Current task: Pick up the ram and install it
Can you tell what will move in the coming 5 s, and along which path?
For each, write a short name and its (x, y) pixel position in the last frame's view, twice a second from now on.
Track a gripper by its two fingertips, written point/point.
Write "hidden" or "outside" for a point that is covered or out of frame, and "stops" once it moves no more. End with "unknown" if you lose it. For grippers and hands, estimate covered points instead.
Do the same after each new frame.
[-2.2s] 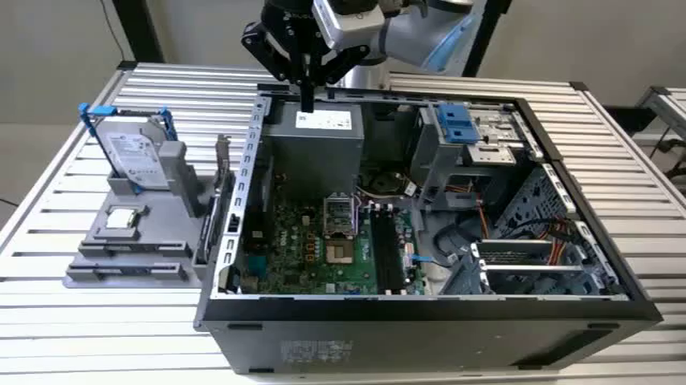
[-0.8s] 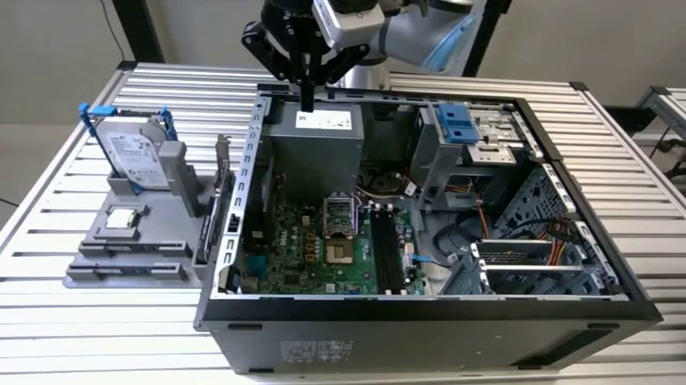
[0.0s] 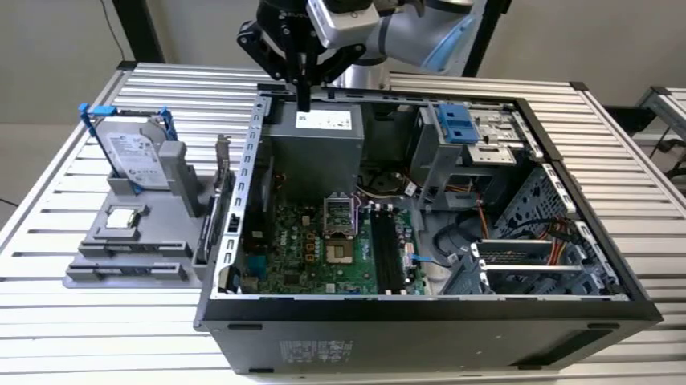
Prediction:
gripper: (306, 107)/(306, 107) (299, 107)/(299, 107) (295, 107)/(295, 107) (294, 107)/(294, 107) (289, 107)/(289, 107) (283, 106)/(283, 106) (277, 106)/(277, 106) (271, 106)/(271, 106) (263, 106)/(263, 106) (256, 106)/(256, 106) (248, 105)/(248, 105)

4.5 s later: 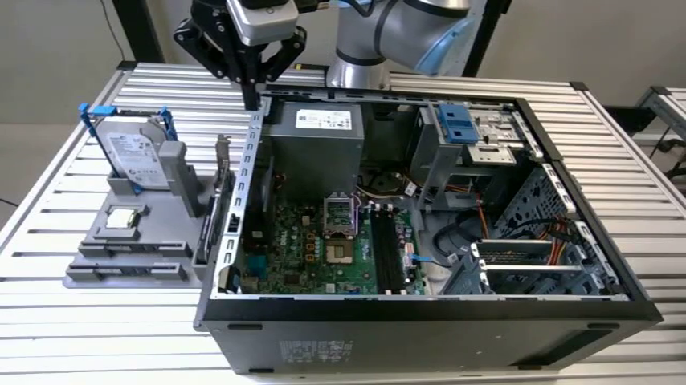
gripper: (256, 106)/(256, 106) (248, 105)/(248, 105) (240, 105)/(240, 105) (232, 105)/(232, 105) (223, 104)/(223, 104) (213, 104)/(213, 104) (204, 104)/(204, 104) (194, 104)/(194, 104) (183, 103)/(183, 103) (173, 103)/(173, 103) (163, 103)/(163, 103)

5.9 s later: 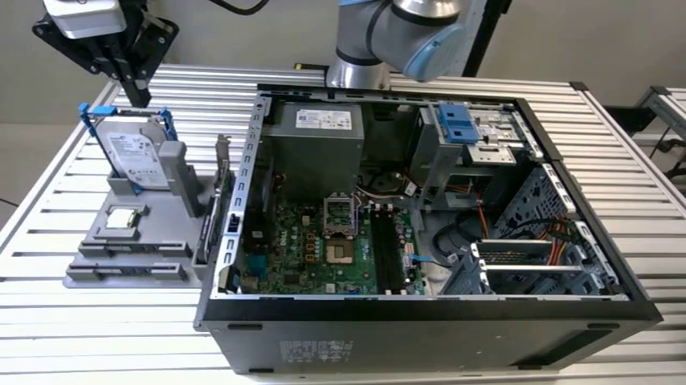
gripper: (145, 102)/(145, 102) (134, 102)/(134, 102) (124, 101)/(124, 101) (114, 101)/(114, 101) (108, 101)/(108, 101) (101, 100)/(101, 100) (101, 101)/(101, 101) (98, 104)/(98, 104) (93, 110)/(93, 110) (88, 115)/(88, 115) (83, 120)/(83, 120)

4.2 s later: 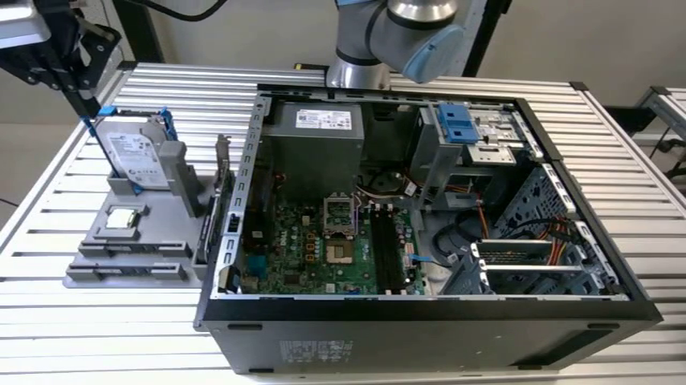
gripper: (92, 112)/(92, 112) (86, 117)/(86, 117) (81, 123)/(81, 123) (76, 130)/(76, 130) (71, 138)/(71, 138) (65, 147)/(65, 147) (60, 153)/(60, 153) stops

